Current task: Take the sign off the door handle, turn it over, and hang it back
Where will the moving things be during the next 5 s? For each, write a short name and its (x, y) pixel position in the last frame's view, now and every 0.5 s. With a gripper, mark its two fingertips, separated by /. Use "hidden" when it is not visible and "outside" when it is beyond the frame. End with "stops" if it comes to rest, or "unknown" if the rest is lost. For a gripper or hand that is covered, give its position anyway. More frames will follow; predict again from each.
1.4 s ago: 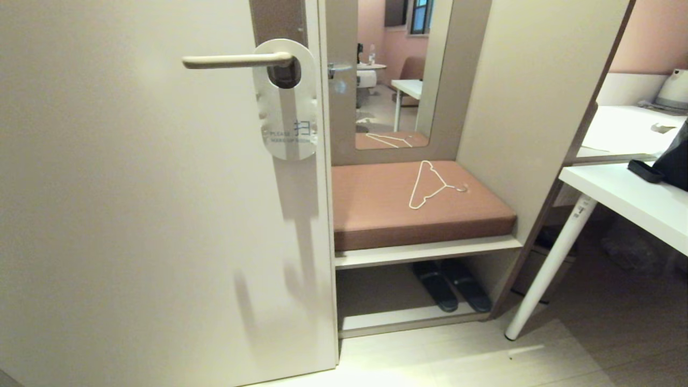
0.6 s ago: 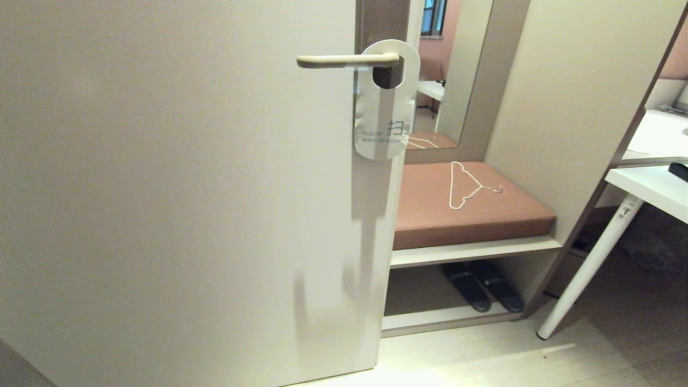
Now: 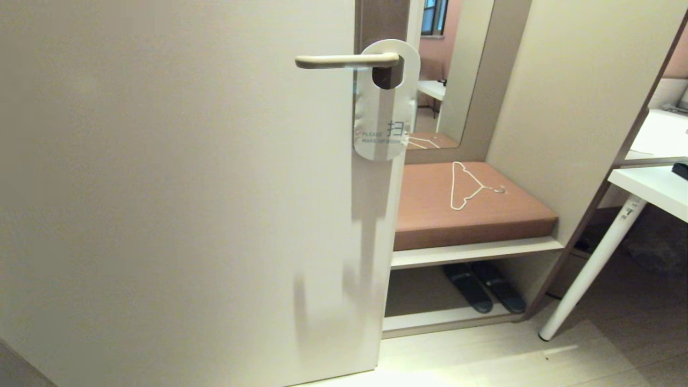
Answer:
robot's right gripper: outside outside outside outside outside outside (636, 108)/(637, 107) (575, 110)/(574, 110) (495, 101)/(494, 101) (464, 123)/(464, 123) (447, 127)/(434, 119)

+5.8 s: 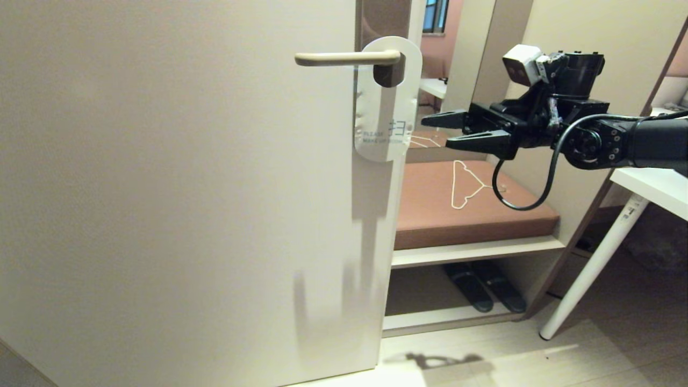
robot's right gripper: (445, 140)/(421, 118) (426, 148)/(399, 122) (429, 148)/(402, 123) (447, 146)/(419, 123) (444, 147)/(418, 122) (432, 148)/(411, 124) (418, 147)/(398, 122) (410, 141)/(387, 112) (404, 139)/(384, 111) (394, 143)/(380, 122) (392, 137)/(381, 121)

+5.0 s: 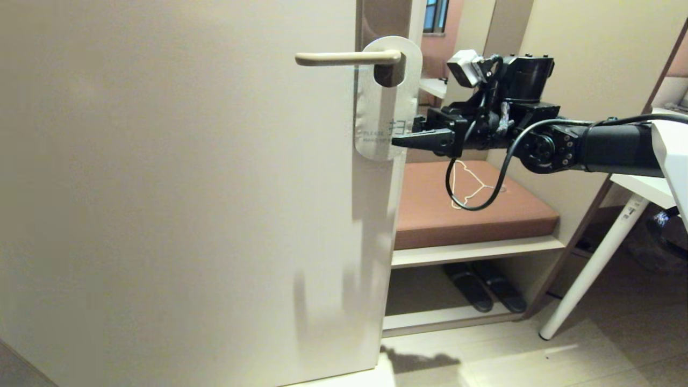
white door hanger sign: (388, 99) (387, 98) (388, 100) (389, 102) (389, 102) (382, 100) (365, 94) (356, 89) (347, 83) (334, 81) (318, 92)
robot's right gripper: (392, 137)/(381, 121) (393, 133)/(382, 118) (387, 124)/(386, 122) (388, 123)/(387, 123) (387, 124)/(387, 124) (380, 122)/(380, 122) (361, 116)/(361, 115) (354, 110)/(354, 110) (346, 104)/(346, 104) (332, 101)/(333, 101) (323, 105)/(323, 105)

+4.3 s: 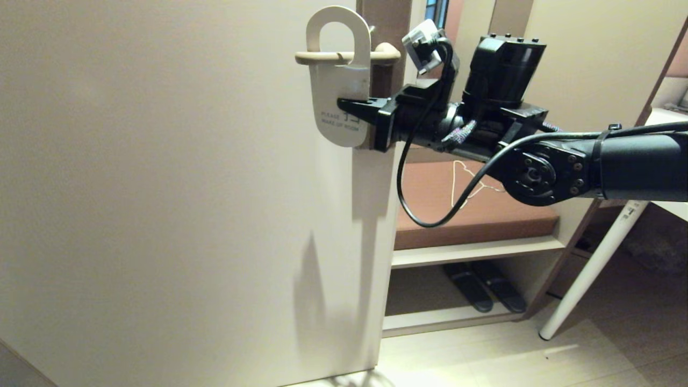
white door hanger sign: (340, 77) (323, 88) (306, 100) (305, 104) (334, 115) (396, 149) (474, 186) (584, 252) (657, 328) (673, 363) (681, 368)
robot's right gripper: (338, 98)/(339, 98) (326, 109)/(327, 108) (310, 113)/(311, 112) (307, 117)/(308, 117) (333, 126)/(334, 125) (388, 156)/(389, 156) (474, 190)/(475, 189) (595, 250)/(597, 250) (661, 341)/(663, 340) outside outside

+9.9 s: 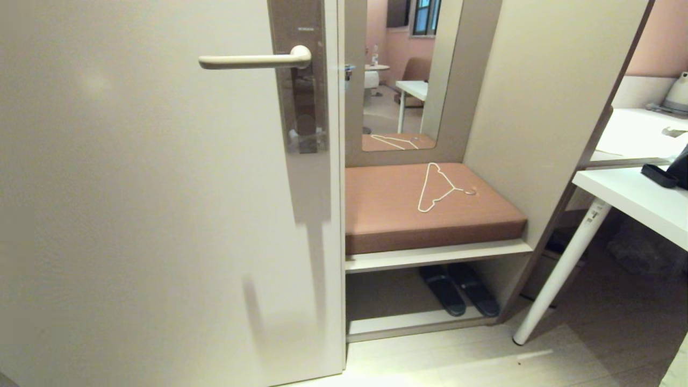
white door hanger sign: (683, 369) (683, 369) (683, 369) (684, 326) (685, 255) (675, 182) (658, 128) (595, 85) (506, 73) (466, 71) (426, 69)
robot's left gripper: outside outside outside outside outside (18, 292)/(19, 293) (147, 211)/(148, 212) (228, 176)/(229, 177) (293, 172)/(294, 172) (315, 186)/(316, 186) (331, 199)/(332, 200)
robot's right gripper: outside outside outside outside outside outside (656, 147)/(657, 146) (588, 106)/(588, 105) (505, 94)/(504, 93) (445, 49)/(445, 49) (410, 55)/(410, 55)

